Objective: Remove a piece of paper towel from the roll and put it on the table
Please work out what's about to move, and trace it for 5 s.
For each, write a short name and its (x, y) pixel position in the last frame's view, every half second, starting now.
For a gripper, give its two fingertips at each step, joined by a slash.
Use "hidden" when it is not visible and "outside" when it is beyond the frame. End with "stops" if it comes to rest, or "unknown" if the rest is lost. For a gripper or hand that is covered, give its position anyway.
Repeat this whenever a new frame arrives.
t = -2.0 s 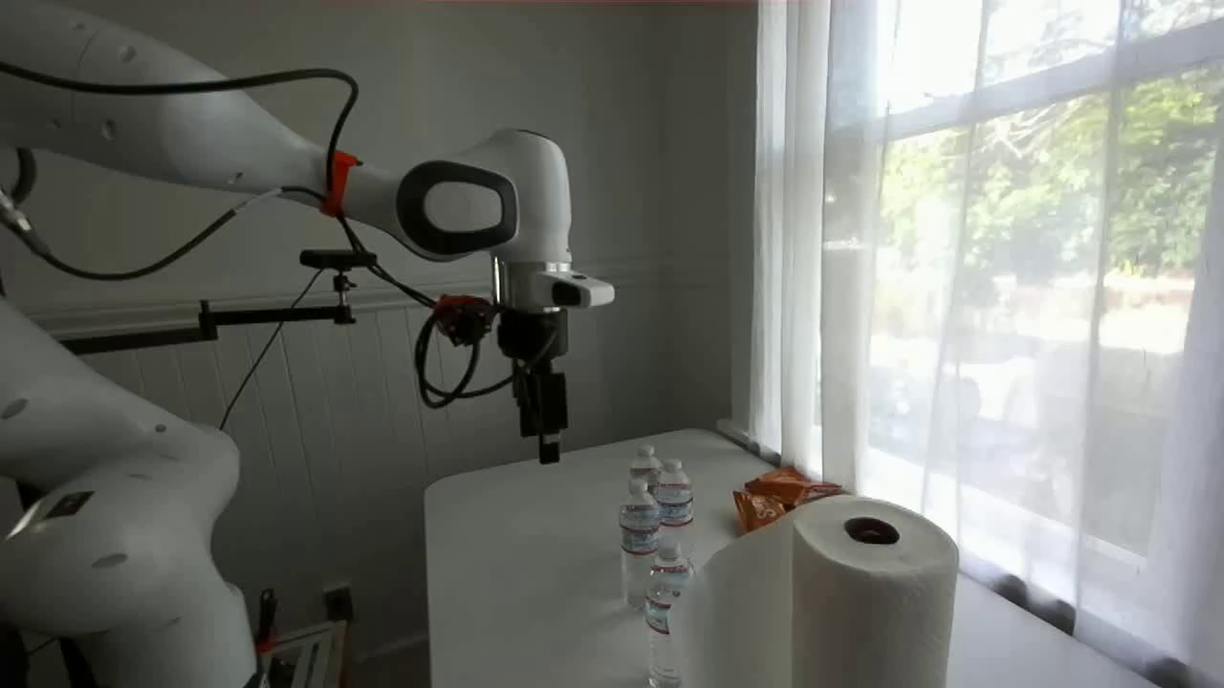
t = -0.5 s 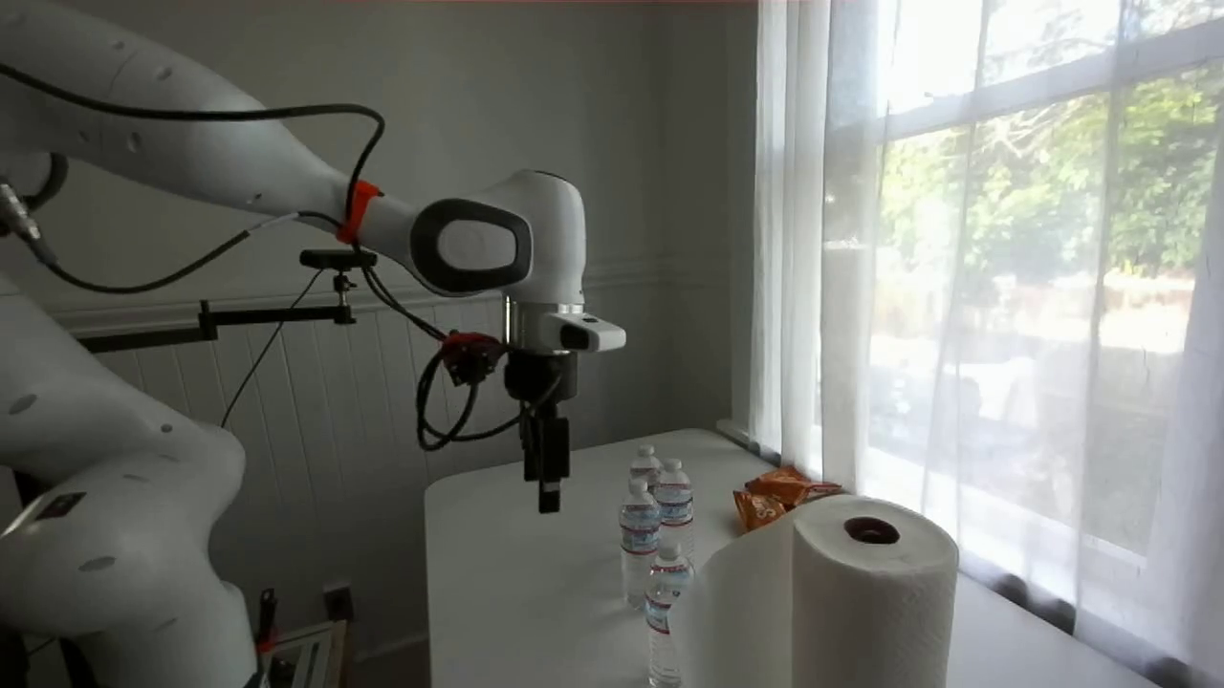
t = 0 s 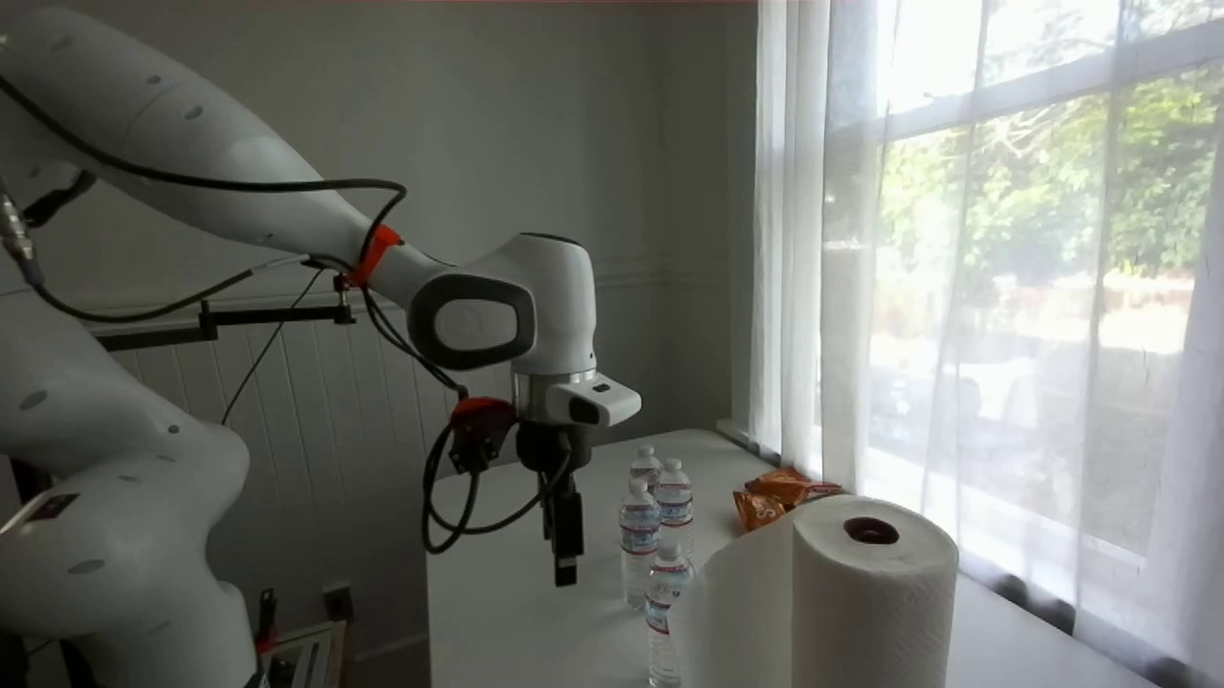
white paper towel sheet: (732, 623) (732, 623) (732, 623) (732, 623) (732, 623) (737, 622) (746, 620) (755, 618) (763, 616) (770, 616) (778, 618)
gripper: (566, 582)/(555, 540) (558, 623)/(552, 575) outside/(570, 650) outside outside outside outside outside outside outside outside

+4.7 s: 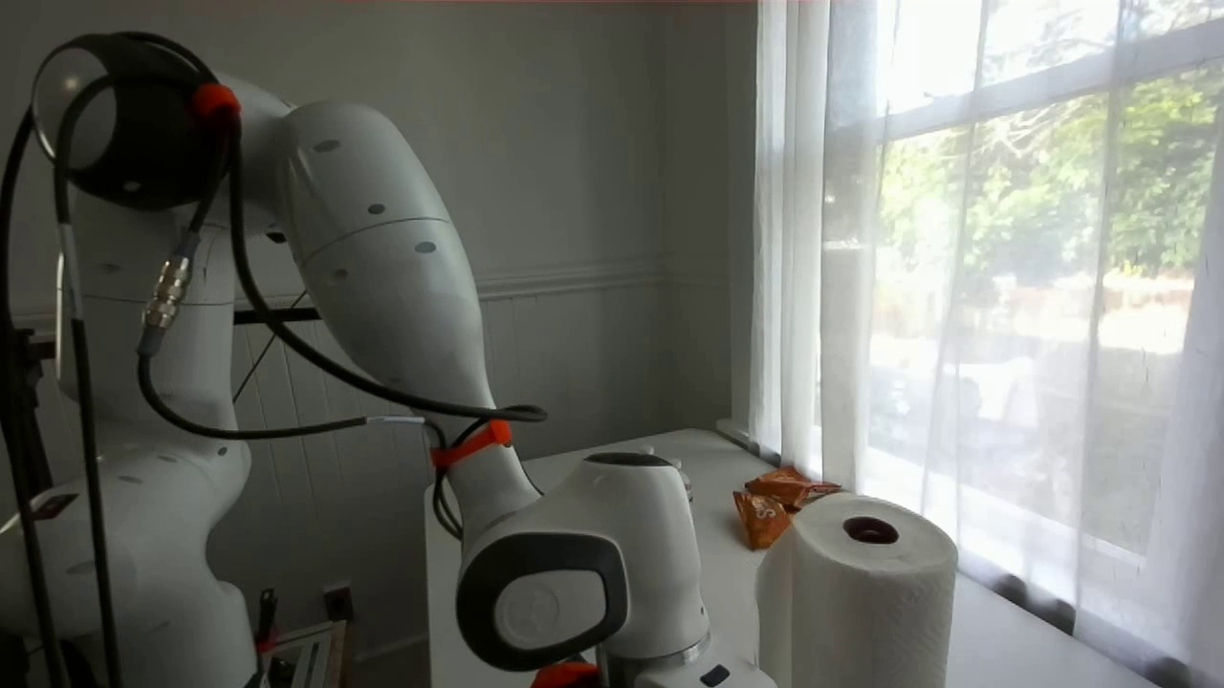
white paper towel sheet: (775, 617) (780, 618) (786, 619) (768, 620) (753, 622) (722, 629) (651, 641) (572, 650) (523, 653) stops
gripper: outside outside outside outside outside outside outside outside (553, 672)/(554, 672) (534, 640)/(535, 640) (547, 634)/(555, 632)

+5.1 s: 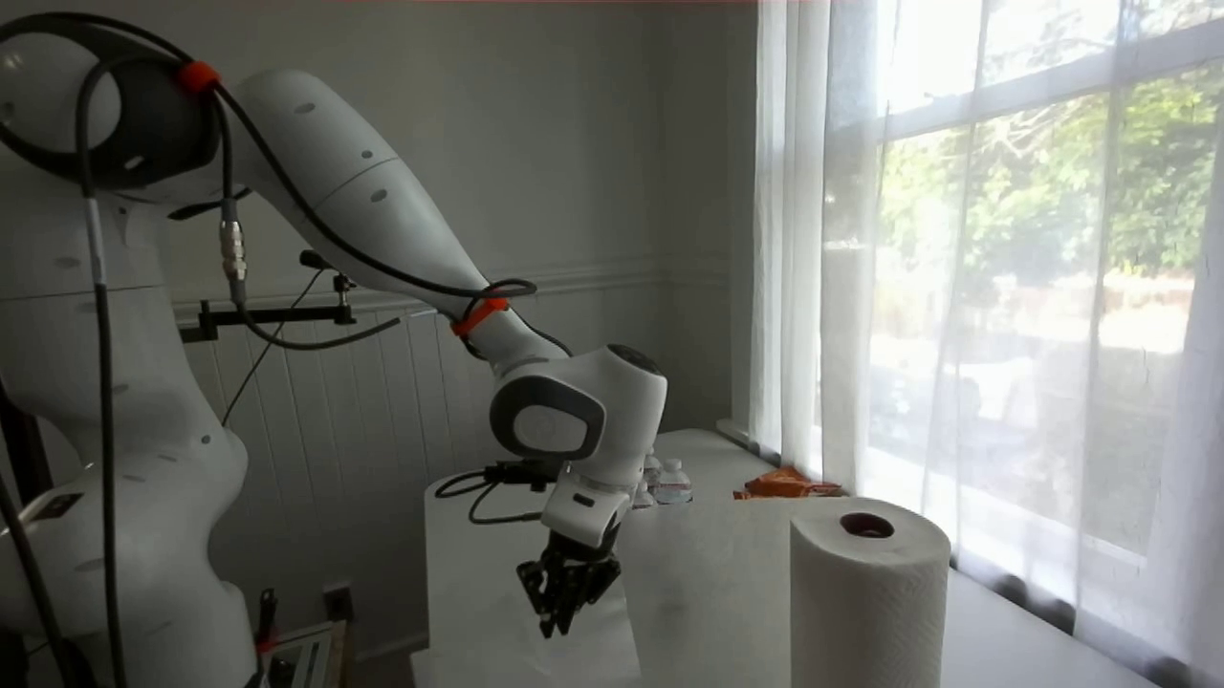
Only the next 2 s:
gripper: (547, 634)/(560, 632) (557, 618)/(603, 603) (560, 601)/(611, 559) (552, 596)/(582, 535) (539, 588)/(544, 524)

